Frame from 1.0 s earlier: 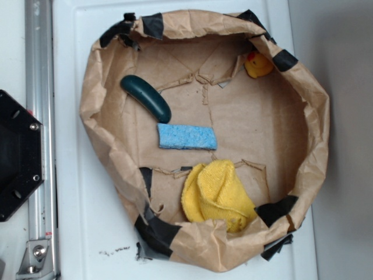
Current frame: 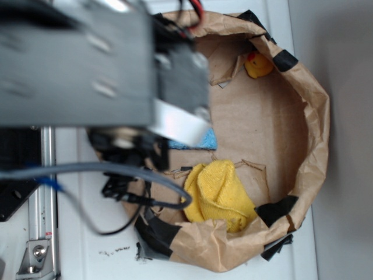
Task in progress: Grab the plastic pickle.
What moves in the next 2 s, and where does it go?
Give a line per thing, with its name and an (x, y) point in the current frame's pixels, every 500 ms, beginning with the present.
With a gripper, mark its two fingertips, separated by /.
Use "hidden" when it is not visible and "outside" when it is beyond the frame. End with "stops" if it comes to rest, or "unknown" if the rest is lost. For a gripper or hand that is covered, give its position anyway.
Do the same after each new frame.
blue sponge: (187, 137) (202, 129) (232, 123) (247, 125) (247, 125)
black robot gripper: (149, 73)/(137, 128) (176, 83)/(163, 129) (180, 86)/(167, 129) (178, 75)/(165, 117) (172, 58)/(159, 99)

